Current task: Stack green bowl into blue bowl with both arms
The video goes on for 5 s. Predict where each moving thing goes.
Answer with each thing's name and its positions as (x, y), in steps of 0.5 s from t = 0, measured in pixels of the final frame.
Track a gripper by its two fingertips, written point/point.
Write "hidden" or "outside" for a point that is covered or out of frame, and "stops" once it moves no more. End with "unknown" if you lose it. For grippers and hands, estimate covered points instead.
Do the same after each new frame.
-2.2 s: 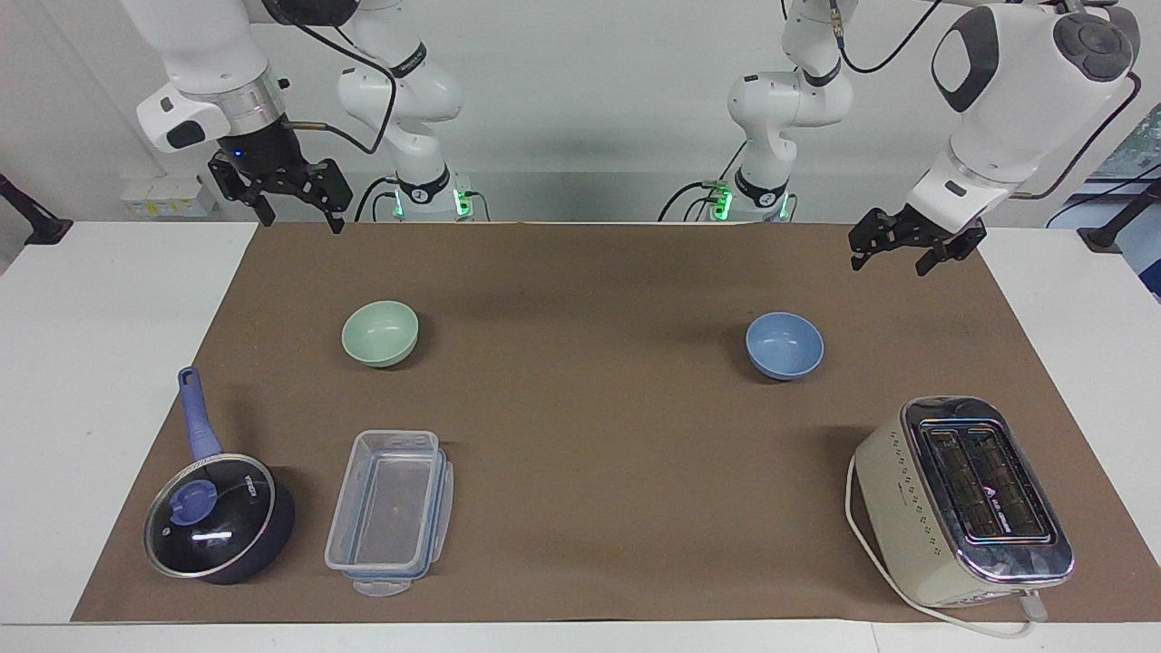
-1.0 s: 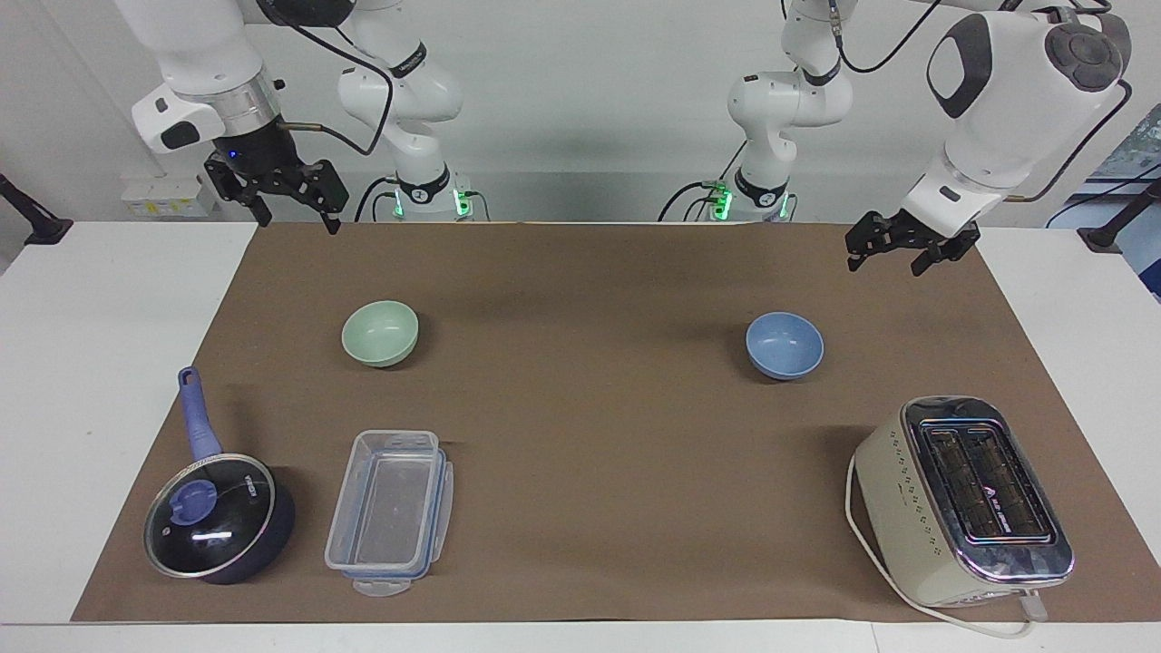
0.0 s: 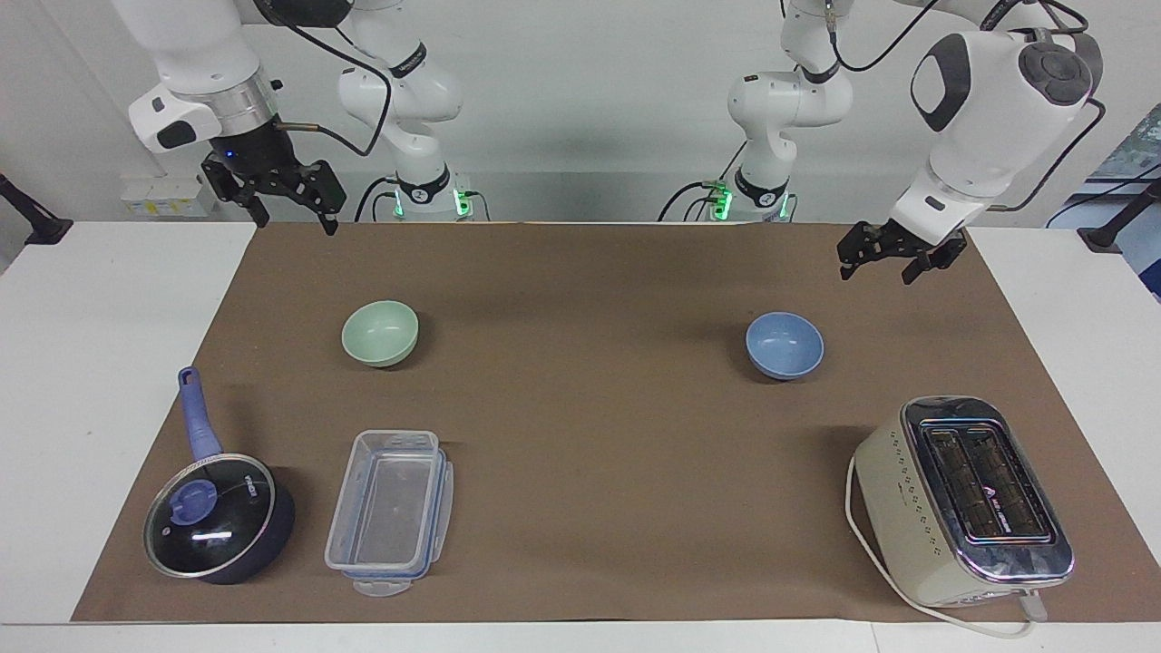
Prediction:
blue bowl: (784, 345) (784, 345) (784, 345) (784, 345) (780, 348) (772, 335) (728, 318) (667, 305) (627, 301) (617, 304) (619, 305)
robot's left gripper: (841, 290)/(897, 293) (817, 317)/(867, 320) (802, 336)/(850, 339) (790, 352)/(830, 354) (803, 357)/(809, 357) (812, 346)/(815, 346) (748, 328)/(750, 329) (669, 313)/(672, 313) (638, 316)/(642, 317) (644, 319)/(676, 327) (723, 329)/(772, 334)

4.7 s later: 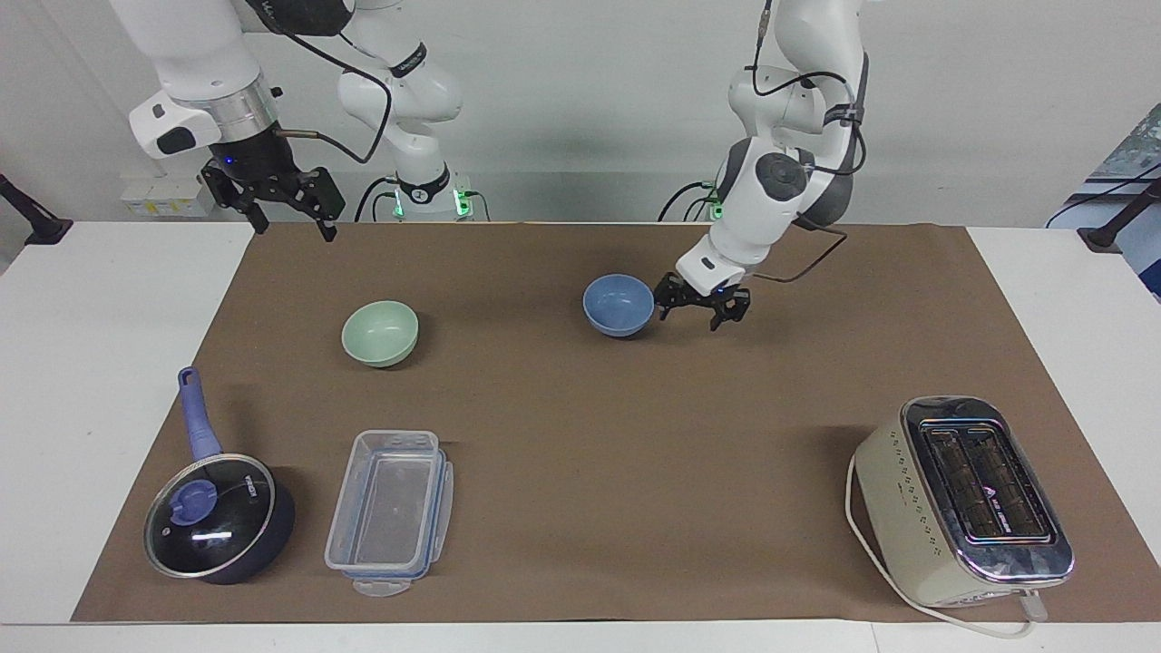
green bowl: (379, 334) (379, 334) (379, 334) (379, 334) (379, 334) (383, 334) (405, 319) (479, 294) (577, 279) (606, 278) (612, 286)
robot's left gripper: (665, 318)/(712, 327) (766, 331)/(816, 334) (850, 306)/(906, 310) (872, 261)/(932, 264) stops
robot's right gripper: (265, 230)/(329, 237) (271, 268)/(331, 273) (301, 316)/(353, 319) (323, 327)/(371, 330) (332, 339)/(371, 340) (350, 339)/(357, 339) (381, 317)/(383, 317) (475, 295)/(477, 294) (563, 281)/(565, 281) (578, 287)/(580, 287) (579, 293)/(581, 293)

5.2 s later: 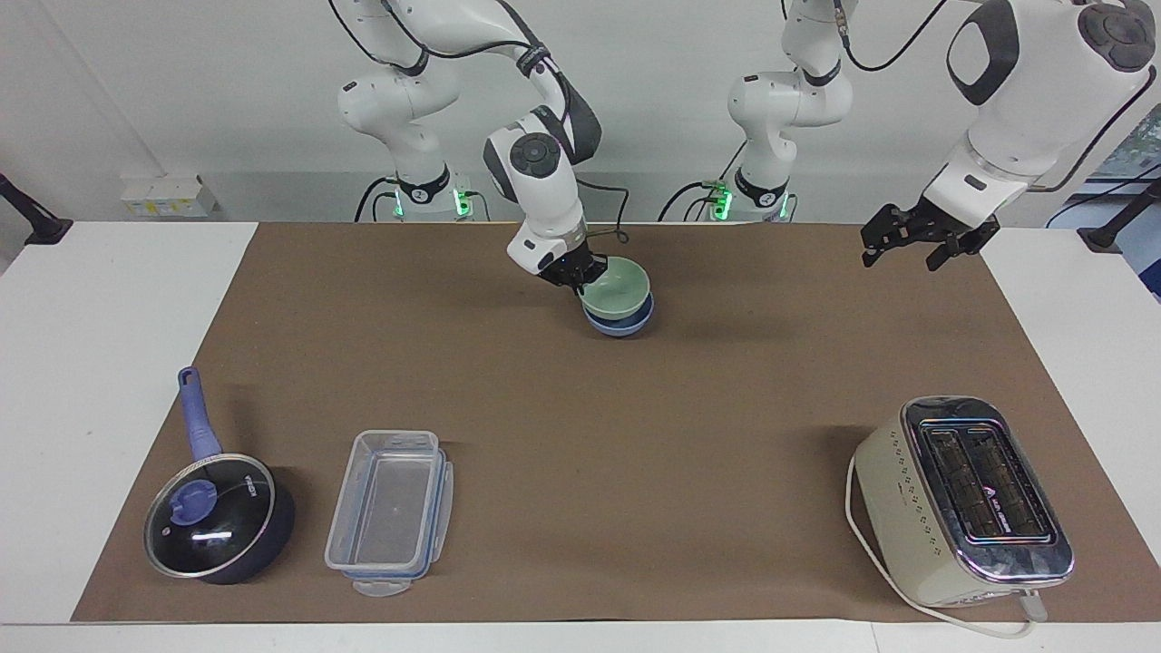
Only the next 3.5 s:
robot's right gripper: (579, 294)/(582, 294) (583, 296)/(586, 296) (581, 295)/(596, 293) (520, 278)/(567, 272) (413, 278)/(469, 276) (320, 245)/(381, 250) (288, 227)/(351, 235) (285, 229)/(348, 238)

